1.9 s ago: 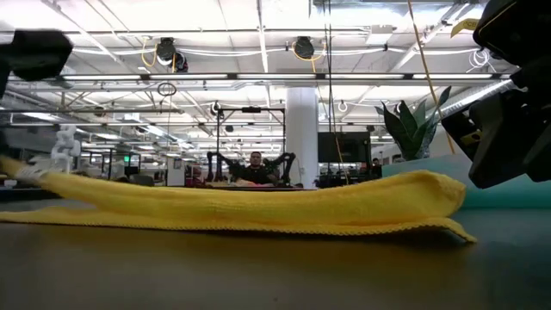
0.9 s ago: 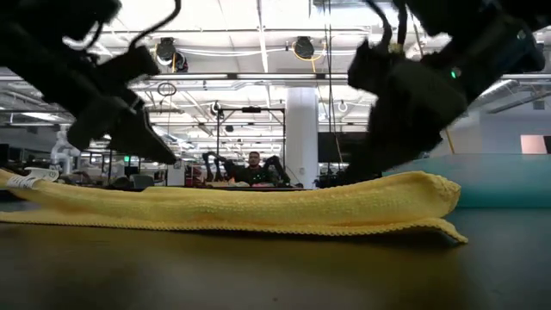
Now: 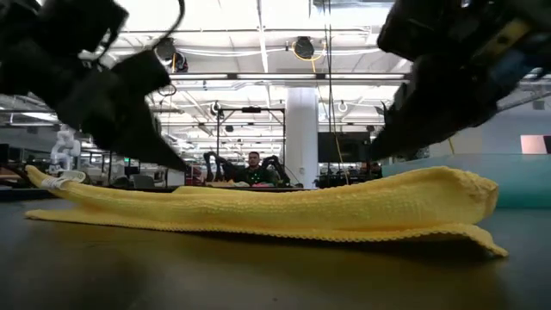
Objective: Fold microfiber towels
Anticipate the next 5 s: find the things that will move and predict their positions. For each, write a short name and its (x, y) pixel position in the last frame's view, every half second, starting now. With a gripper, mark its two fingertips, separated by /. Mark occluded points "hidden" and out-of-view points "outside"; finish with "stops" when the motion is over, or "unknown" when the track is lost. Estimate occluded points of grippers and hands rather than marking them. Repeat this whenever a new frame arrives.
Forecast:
yellow microfiber towel: (280, 212) (275, 221) (275, 228) (292, 228) (306, 226) (306, 226) (298, 226) (288, 226) (293, 227) (297, 227) (302, 231)
left gripper: (186, 172)/(191, 170) (227, 166)/(232, 163) (263, 170)/(267, 167) (287, 196)/(292, 193) (313, 165)/(319, 161) (223, 185)/(230, 182) (213, 200)/(220, 196) (203, 198)/(210, 194) (181, 190)/(189, 185) (169, 163)/(176, 158) (153, 212)/(166, 205)
right gripper: (372, 161)/(367, 156) (380, 191)/(374, 186) (388, 216)/(381, 210) (393, 220)/(386, 215) outside (324, 170)/(317, 164) (346, 203)/(339, 199) (361, 204)/(354, 200) (372, 209)/(365, 205) (372, 191)/(366, 185) (422, 193)/(414, 185)

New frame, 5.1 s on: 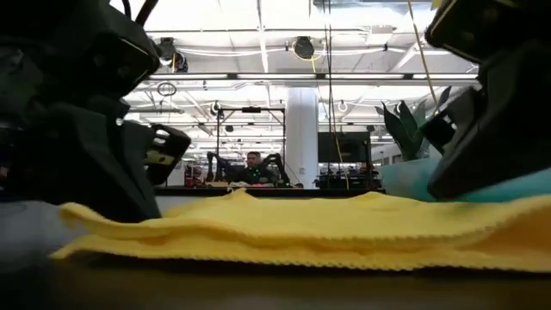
yellow microfiber towel: (303, 232) (277, 218) (279, 219) (286, 220) (300, 220) (308, 220) (308, 220) (309, 202) (310, 182) (300, 158) (288, 139)
left gripper: (148, 229)/(163, 222) (164, 142)/(173, 135) (167, 187)/(177, 180) (171, 209)/(182, 203) (180, 198)/(190, 191) (189, 185)/(199, 178) (114, 167)/(182, 156) (95, 181)/(170, 162) (97, 209)/(176, 179) (147, 213)/(186, 188) (144, 150)/(153, 137)
right gripper: (437, 199)/(428, 190) (375, 139)/(368, 130) (428, 148)/(419, 143) (466, 152)/(455, 149) (479, 150)/(467, 145) (491, 112)/(461, 102) (523, 200)/(428, 179) (447, 160)/(416, 147) (384, 120)/(379, 111) (361, 78)/(355, 68) (394, 54)/(388, 45)

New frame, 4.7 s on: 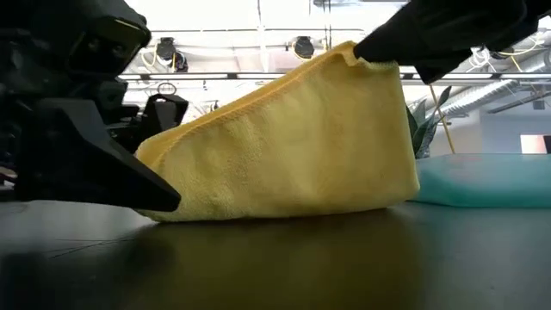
yellow microfiber towel: (293, 148) (284, 133) (275, 117) (251, 151) (254, 175) (247, 154) (228, 108) (238, 167) (236, 177) (237, 183) (238, 190)
left gripper: (177, 205)/(188, 188) (122, 113)/(130, 102) (67, 21)/(72, 17) (152, 77)/(156, 72) (194, 141)/(199, 136) (143, 101)/(149, 96) (45, 5)/(52, 2) (172, 126)/(177, 121) (194, 147)/(199, 142) (190, 162)/(196, 157) (187, 181)/(193, 177)
right gripper: (359, 60)/(353, 51) (417, 50)/(411, 41) (475, 40)/(468, 31) (373, 71)/(368, 63) (336, 122)/(331, 116) (362, 90)/(356, 86) (398, 0)/(392, 0) (344, 126)/(339, 121) (313, 131)/(308, 125) (306, 138)/(300, 133) (303, 154)/(296, 150)

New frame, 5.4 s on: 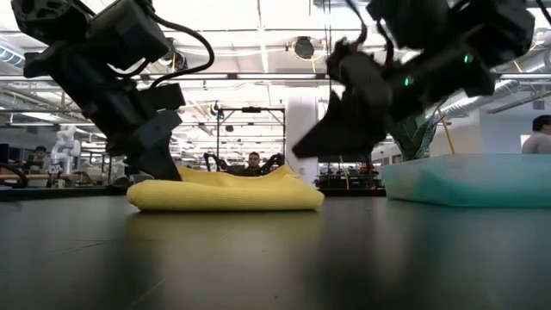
yellow microfiber towel: (226, 192) (218, 195) (226, 196) (236, 202) (240, 203) (252, 202) (271, 202) (282, 202) (279, 205) (280, 205) (294, 206)
left gripper: (176, 186)/(182, 182) (163, 189)/(171, 185) (153, 189)/(166, 185) (180, 162)/(189, 156) (161, 174)/(171, 169) (161, 177)/(171, 173) (195, 157)/(202, 152) (210, 142)/(216, 137) (180, 199)/(190, 194) (176, 172)/(186, 166) (185, 171)/(193, 165)
right gripper: (299, 158)/(292, 151) (259, 166)/(254, 162) (277, 195)/(270, 191) (285, 171)/(279, 167) (303, 181)/(296, 177) (320, 186)/(313, 182) (331, 174)/(324, 169) (330, 157)/(324, 150) (338, 184)/(331, 179) (342, 154)/(336, 147) (327, 153)/(321, 146)

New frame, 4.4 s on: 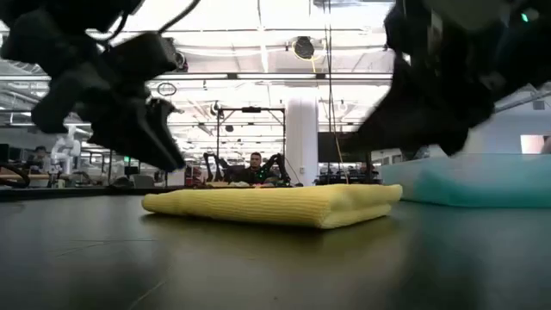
yellow microfiber towel: (277, 205) (291, 206) (306, 207) (313, 207) (309, 204) (305, 202) (310, 201) (312, 200) (303, 202) (303, 200) (301, 190)
left gripper: (175, 172)/(185, 166) (183, 171)/(192, 166) (192, 170)/(198, 165) (196, 174)/(203, 170) (193, 189)/(203, 183) (191, 203)/(204, 197) (196, 204)/(210, 198) (209, 191)/(220, 185) (238, 149)/(243, 144) (241, 185)/(250, 179) (225, 192)/(236, 187)
right gripper: (345, 154)/(339, 147) (330, 153)/(324, 146) (315, 153)/(309, 145) (307, 158)/(301, 151) (310, 172)/(303, 166) (314, 187)/(306, 182) (326, 189)/(318, 184) (336, 178)/(328, 173) (317, 148)/(307, 140) (286, 186)/(265, 167) (278, 185)/(276, 165)

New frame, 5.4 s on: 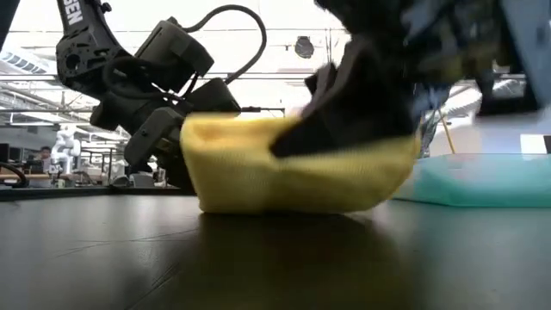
yellow microfiber towel: (294, 169) (297, 157) (287, 157) (279, 152) (292, 161) (310, 175) (336, 150) (341, 165) (342, 173) (342, 181) (343, 187)
left gripper: (215, 196)/(228, 192) (221, 164)/(230, 159) (206, 180)/(221, 174) (175, 195)/(188, 189) (190, 191)/(202, 185) (219, 183)/(229, 177) (243, 175)/(252, 169) (247, 199)/(257, 190) (245, 198)/(254, 191) (242, 198)/(250, 192) (240, 197)/(247, 193)
right gripper: (272, 152)/(282, 135) (281, 123)/(281, 113) (276, 116)/(274, 108) (268, 102)/(267, 94) (270, 121)/(269, 112) (274, 148)/(274, 139) (300, 104)/(302, 97) (305, 139)/(307, 132) (306, 154)/(306, 147) (308, 169)/(306, 161) (309, 181)/(306, 173)

